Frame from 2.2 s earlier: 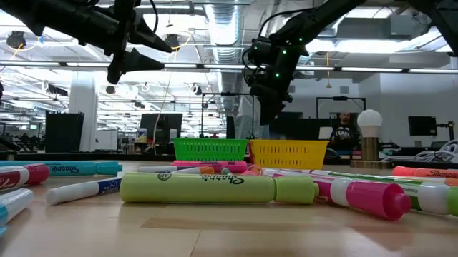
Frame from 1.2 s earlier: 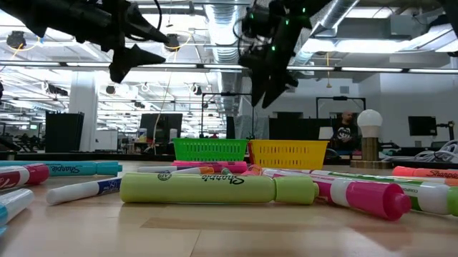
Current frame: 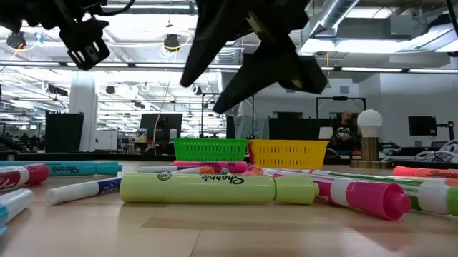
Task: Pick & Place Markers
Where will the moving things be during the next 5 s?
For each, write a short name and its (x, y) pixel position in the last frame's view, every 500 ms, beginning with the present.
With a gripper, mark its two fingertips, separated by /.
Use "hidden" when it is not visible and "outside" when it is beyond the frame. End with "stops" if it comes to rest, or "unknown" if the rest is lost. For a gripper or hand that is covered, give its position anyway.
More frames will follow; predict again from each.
pink Expo marker: (339, 191) (339, 191) (339, 191) (339, 191) (339, 191) (339, 191) (341, 188) (348, 177) (328, 122) (296, 86) (279, 101)
green Expo marker: (395, 189) (395, 189) (395, 189) (395, 189) (395, 189) (395, 189) (397, 189) (409, 187) (416, 186) stops
robot's left gripper: (105, 24)/outside (106, 21)/outside (107, 21)/outside (108, 22)/outside (108, 22)/outside (108, 22)/outside (108, 22)/outside (106, 29)/outside (110, 32)/(93, 1) (127, 44)/(118, 19) (143, 59)/(144, 40)
robot's right gripper: (189, 88)/(217, 111) (240, 112)/(265, 130) (268, 134)/(285, 143) (269, 142)/(288, 150) (278, 163)/(302, 171) (278, 164)/(298, 170) (275, 197)/(292, 199) (284, 194)/(292, 194) (278, 117)/(285, 121) (262, 79)/(266, 81) (261, 94)/(264, 93)

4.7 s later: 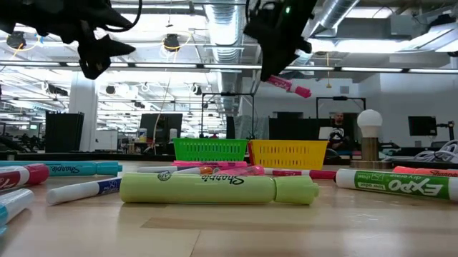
pink Expo marker: (284, 85) (275, 111) (278, 125) (281, 136) hidden hidden hidden hidden hidden hidden hidden
robot's left gripper: (136, 51)/(132, 29) (145, 63)/(148, 46) (148, 70)/(153, 56) (150, 72)/(156, 58) (152, 68)/(157, 52) (137, 47)/(134, 26) (116, 27)/outside (103, 21)/outside (100, 25)/outside stops
robot's right gripper: (264, 82)/(267, 82) (257, 109)/(259, 108) (265, 139)/(267, 137) (261, 137)/(263, 134) (264, 128)/(268, 123) (262, 80)/(270, 82) (287, 67)/(298, 73) (352, 76)/(358, 87) outside/(446, 163) (456, 169)/(440, 163) (392, 167)/(391, 165)

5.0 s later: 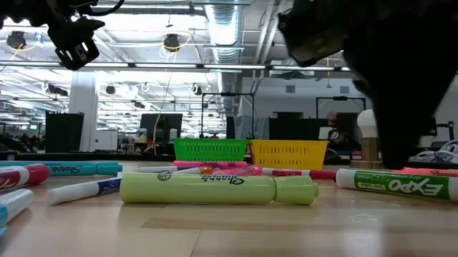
green Expo marker: (418, 186) (418, 186) (418, 186) (418, 186) (418, 186) (418, 186) (418, 186) (418, 187) (410, 175) (350, 145) (254, 119)
robot's left gripper: (101, 24)/outside (102, 23)/outside (102, 22)/outside (102, 21)/outside (102, 21)/outside (103, 21)/outside (103, 20)/outside (103, 20)/outside (103, 20)/outside (103, 20)/outside (114, 27)/outside
robot's right gripper: (392, 167)/(391, 165) (362, 169)/(366, 168) (384, 171)/(387, 171) (407, 165)/(414, 167) (396, 168)/(401, 167) (385, 168)/(390, 166) (372, 169)/(378, 166) (378, 198)/(386, 194) (370, 190)/(374, 190) (304, 149)/(310, 150) (233, 119)/(237, 121)

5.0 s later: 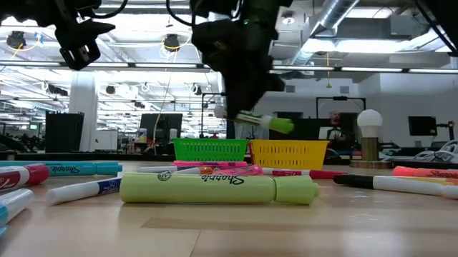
green Expo marker: (254, 119) (249, 116) (268, 121) (274, 124) (278, 126) hidden hidden hidden hidden hidden hidden
robot's left gripper: (114, 27)/outside (132, 41)/(130, 18) (144, 49)/(146, 33) (156, 40)/(158, 27) (163, 44)/(167, 31) (164, 43)/(168, 28) (164, 39)/(167, 23) (161, 28)/(161, 8) (129, 6)/outside (86, 47)/(77, 9) (115, 58)/(121, 18)
robot's right gripper: (233, 119)/(237, 121) (239, 116)/(241, 117) (258, 123)/(259, 123) (268, 127)/(269, 127) (267, 127)/(269, 127) (269, 127)/(271, 127) (274, 125)/(277, 126) (264, 93)/(268, 96) (250, 75)/(256, 77) (266, 38)/(269, 43) outside

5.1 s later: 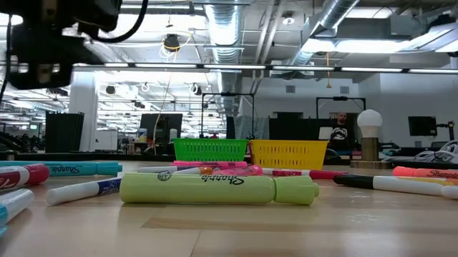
dark red Expo marker: (9, 178) (9, 178) (9, 178) (9, 178) (10, 178) (12, 178) (14, 178) (15, 178) (23, 177) (58, 146) (127, 67)
robot's left gripper: (96, 65)/(105, 20) outside/(10, 51) outside/(8, 137) outside/(20, 158) outside/(36, 158) outside/(22, 172) outside/(19, 199) outside/(7, 205) outside/(13, 206) (62, 165)/(75, 158) (142, 73)/(150, 63)
robot's right gripper: outside outside/(335, 5) (356, 8)/(346, 27) (353, 15)/(343, 33) (353, 15)/(343, 33) (353, 14)/(342, 33) (352, 15)/(341, 34) (347, 19)/(337, 36) (347, 19)/(337, 36) (341, 9)/(332, 28) outside

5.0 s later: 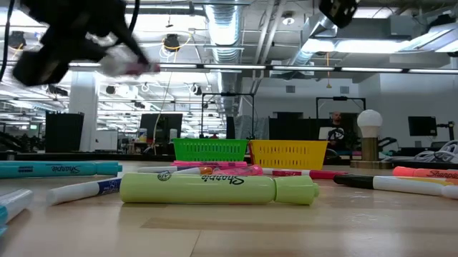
dark red Expo marker: (127, 67) hidden hidden hidden hidden hidden hidden hidden hidden hidden (250, 58)
robot's left gripper: (142, 73)/(150, 63) outside outside outside outside outside outside outside outside outside outside
robot's right gripper: outside outside outside outside outside outside outside outside outside outside (250, 61)/(254, 63)

